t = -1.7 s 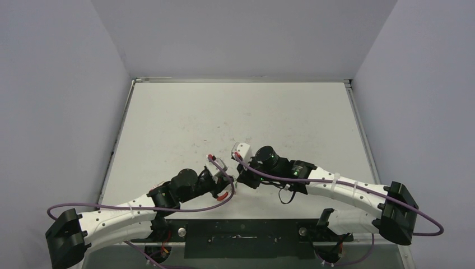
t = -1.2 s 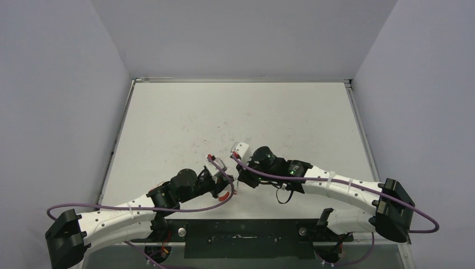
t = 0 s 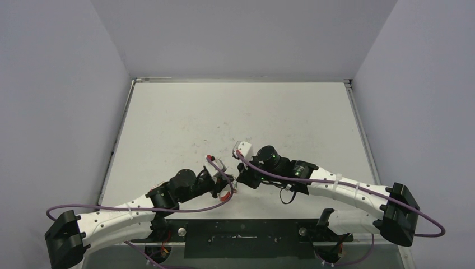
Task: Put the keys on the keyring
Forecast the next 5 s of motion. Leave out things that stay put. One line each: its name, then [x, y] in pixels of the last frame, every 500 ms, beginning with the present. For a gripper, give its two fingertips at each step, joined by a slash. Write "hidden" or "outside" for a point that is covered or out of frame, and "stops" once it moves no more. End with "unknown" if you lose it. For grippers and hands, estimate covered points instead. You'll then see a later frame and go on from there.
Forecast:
key with green tag: [237, 184] [237, 185] [236, 184] [236, 184] [236, 183] [235, 184] [234, 187] [233, 192] [232, 195] [233, 193] [235, 193]
robot's left gripper: [233, 177]/[233, 178] [233, 177]/[233, 178] [233, 177]/[233, 178] [233, 177]/[233, 178] [233, 177]/[234, 178] [233, 177]/[234, 178] [231, 179]/[232, 180] [230, 184]/[230, 185] stops
robot's right gripper: [237, 180]/[238, 178] [237, 179]/[238, 178] [236, 178]/[237, 177] [236, 177]/[237, 176] [237, 177]/[238, 176] [237, 175]/[238, 173] [236, 180]/[244, 168] [238, 185]/[241, 169] [233, 190]/[232, 181] [232, 189]/[232, 187] [234, 180]/[234, 178]

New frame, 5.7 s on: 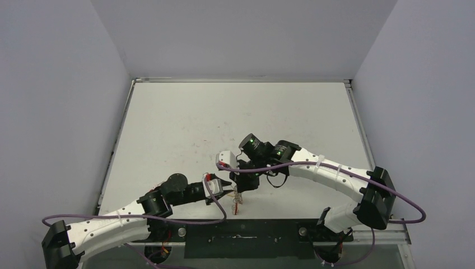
robot's right gripper: [238, 191]/[238, 189] [237, 192]/[237, 190] [237, 193]/[237, 191] [235, 193]/[235, 180] [240, 192]/[238, 182] [234, 186]/[233, 183] [236, 185]/[235, 183] [238, 184]/[238, 182] [236, 190]/[236, 188] stops

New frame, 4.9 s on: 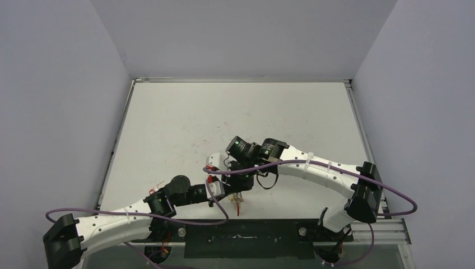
robot's left gripper: [236, 188]/[236, 191] [237, 189]/[237, 190] [234, 186]/[234, 188] [233, 184]/[234, 186] [233, 185]/[234, 186] [229, 179]/[232, 187] [231, 184]/[232, 191] [235, 184]/[236, 188] [235, 186]/[236, 188] [231, 186]/[232, 187] [231, 185]/[231, 187]
robot's right gripper: [236, 191]/[236, 189] [237, 192]/[237, 189] [243, 184]/[244, 171] [237, 187]/[236, 178] [234, 186]/[234, 184] [236, 186]/[236, 184] [238, 185]/[238, 183] [237, 189]/[237, 187] [237, 189]/[237, 186] [241, 187]/[242, 175] [236, 185]/[235, 176]

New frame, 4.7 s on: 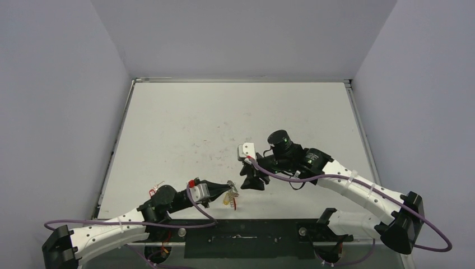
robot's right gripper: [241, 187]/[240, 175] [234, 184]/[233, 178] [236, 187]/[234, 180] [235, 185]/[235, 183] [237, 188]/[237, 186] [236, 189]/[235, 182] [236, 187]/[236, 185] [235, 188]/[235, 187] [236, 189]/[234, 179] [232, 189]/[231, 185] [234, 188]/[234, 186]

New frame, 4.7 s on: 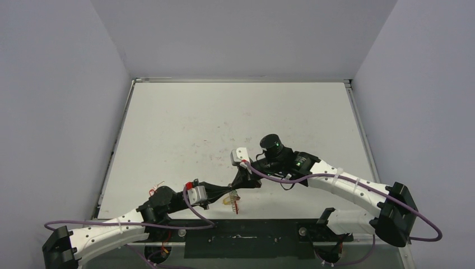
large metal keyring with red grip: [235, 200] [236, 200] [237, 202] [237, 202] [237, 203] [236, 201] [229, 198] [228, 199] [231, 201] [237, 202] [242, 208]
key with green tag: [235, 196] [239, 194] [240, 196] [240, 197] [239, 197] [238, 197] [234, 196] [233, 198] [236, 198] [240, 198] [243, 205]
key with yellow tag: [227, 201] [228, 200] [227, 201] [227, 201] [227, 201] [227, 201] [228, 201] [229, 200] [231, 199] [236, 200] [240, 207]
robot's right gripper: [232, 188]/[231, 186] [234, 188]/[234, 186] [237, 189]/[237, 187] [236, 191]/[237, 189] [237, 191]/[237, 189] [236, 190]/[237, 179] [236, 188]/[236, 176] [230, 195]/[231, 185] [234, 191]/[234, 189] [235, 190]/[235, 188] [240, 198]/[240, 196]

